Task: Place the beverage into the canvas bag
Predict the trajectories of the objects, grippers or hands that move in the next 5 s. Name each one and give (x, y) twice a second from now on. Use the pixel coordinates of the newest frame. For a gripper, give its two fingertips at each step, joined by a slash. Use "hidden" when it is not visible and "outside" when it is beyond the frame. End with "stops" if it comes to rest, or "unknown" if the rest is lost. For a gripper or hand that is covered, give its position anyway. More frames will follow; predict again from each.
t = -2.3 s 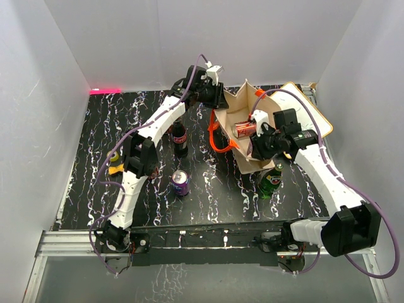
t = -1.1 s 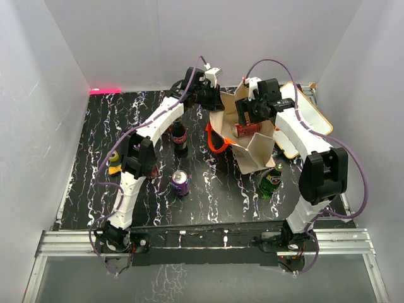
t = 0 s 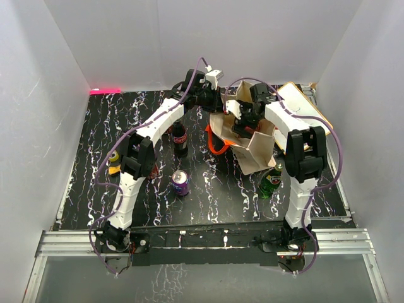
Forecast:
red Coca-Cola can: (247, 129) (247, 129) (247, 129) (247, 129) (245, 131) (241, 119) (241, 110) (241, 101) (241, 92) (238, 90) (234, 88)
robot's left gripper: (225, 111)/(226, 112) (224, 110)/(224, 111) (223, 110)/(224, 110) (223, 110)/(224, 110) (224, 108)/(225, 108) (223, 110)/(225, 110) (219, 104)/(229, 106) (220, 80)/(231, 83) (226, 78)/(237, 78) (229, 81)/(239, 82) (231, 83)/(239, 84)
robot's right gripper: (241, 137)/(244, 119) (242, 139)/(242, 120) (243, 141)/(242, 124) (243, 140)/(243, 127) (239, 141)/(242, 129) (233, 123)/(238, 108) (235, 118)/(243, 105) (234, 106)/(244, 93) (231, 94)/(242, 80) (228, 92)/(239, 78) (225, 92)/(236, 77)

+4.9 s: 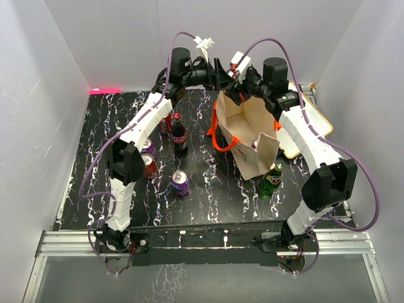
red Coca-Cola can: (235, 88) (224, 86) (215, 81) (208, 73) (205, 68) (205, 69) (205, 72) (210, 75) (224, 81) (237, 101) (247, 141)
robot's left gripper: (231, 83)/(239, 84) (228, 84)/(235, 84) (204, 79)/(209, 74) (200, 66)/(203, 61) (200, 68)/(203, 63) (200, 70)/(203, 65) (200, 73)/(203, 68) (203, 77)/(206, 72) (210, 86)/(216, 79) (218, 84)/(223, 79) (227, 92)/(235, 90)
robot's right gripper: (225, 92)/(235, 77) (223, 92)/(237, 76) (216, 95)/(232, 83) (204, 92)/(217, 85) (201, 85)/(213, 79) (202, 82)/(212, 75) (204, 84)/(214, 78) (207, 87)/(217, 82) (229, 79)/(240, 75) (239, 84)/(245, 81) (249, 82)/(251, 81)

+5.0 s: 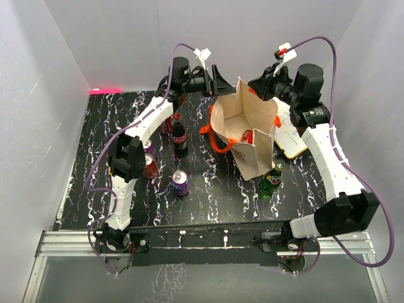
red Coca-Cola can: (247, 141) (247, 141) (247, 141) (246, 140) (245, 139) (245, 137) (246, 137) (246, 137) (247, 137) (245, 125) (245, 118)
robot's left gripper: (227, 92)/(235, 90) (216, 81)/(228, 88) (227, 94)/(235, 103) (228, 103)/(229, 104) stops
robot's right gripper: (249, 82)/(251, 81) (241, 110)/(250, 105) (245, 128)/(248, 125) (255, 151)/(256, 149) (253, 155)/(255, 152) (238, 141)/(252, 134) (238, 129)/(255, 125) (238, 134)/(255, 132) (239, 135)/(251, 134) (235, 125)/(248, 122) (235, 115)/(249, 111)

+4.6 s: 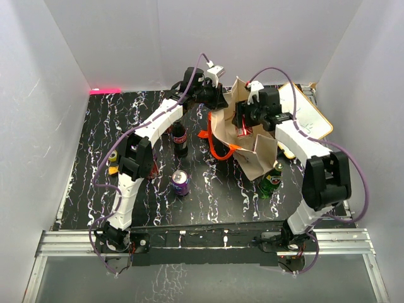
red Coca-Cola can: (244, 124) (245, 117) (245, 91) (244, 68) (240, 65) (236, 62) (234, 63) (237, 69) (233, 78) stops
robot's left gripper: (227, 105)/(228, 106) (226, 102)/(232, 105) (218, 83)/(231, 89) (227, 69)/(236, 76) (230, 72)/(240, 77) (231, 72)/(242, 77) (235, 78)/(242, 80) (237, 84)/(244, 89) (231, 87)/(235, 93) (232, 86)/(236, 91) (231, 92)/(235, 94)
robot's right gripper: (234, 121)/(248, 118) (236, 115)/(249, 110) (239, 85)/(254, 83) (235, 59)/(250, 62) (232, 57)/(246, 61) (228, 56)/(242, 60) (226, 56)/(239, 59) (231, 64)/(247, 67) (234, 70)/(250, 71) (245, 70)/(260, 74) (244, 74)/(259, 79)

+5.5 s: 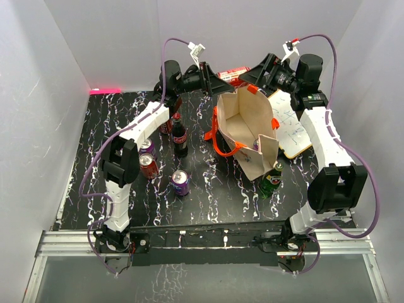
red Coca-Cola can: (234, 77) (235, 76) (235, 76) (236, 76) (238, 77) (239, 75) (241, 72) (243, 71) (245, 72) (244, 70) (242, 69)
robot's left gripper: (231, 84)/(234, 87) (233, 83)/(236, 87) (233, 84)/(236, 87) (235, 85)/(238, 88) (237, 87)/(239, 91) (239, 85)/(241, 90) (240, 80)/(243, 85) (245, 79)/(247, 85) (245, 79)/(247, 84) (241, 76)/(243, 82) (239, 76)/(241, 81)
robot's right gripper: (240, 75)/(251, 81) (237, 72)/(245, 77) (238, 71)/(246, 76) (239, 71)/(248, 75) (240, 72)/(249, 76) (242, 68)/(250, 72) (244, 64)/(251, 69) (233, 66)/(241, 72) (236, 66)/(245, 74) (239, 67)/(248, 76) (242, 66)/(251, 75)

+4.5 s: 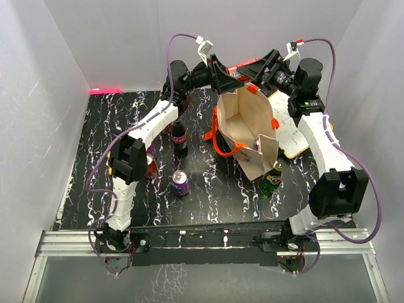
red Coca-Cola can: (244, 69) (242, 69) (241, 72) (249, 74) (261, 80) (260, 90) (258, 108) (256, 128) (255, 142) (254, 147) (249, 139)
robot's left gripper: (241, 76)/(243, 82) (239, 76)/(241, 81) (239, 78)/(241, 83) (240, 83)/(243, 89) (234, 92)/(240, 99) (225, 77)/(236, 90) (228, 93)/(235, 103) (229, 98)/(229, 99) stops
robot's right gripper: (239, 67)/(248, 76) (242, 66)/(251, 75) (245, 65)/(252, 72) (248, 68)/(255, 75) (262, 71)/(270, 75) (262, 81)/(274, 79) (251, 105)/(263, 97) (254, 126)/(264, 114) (253, 147)/(261, 132) (254, 152)/(261, 137) (245, 138)/(255, 126)

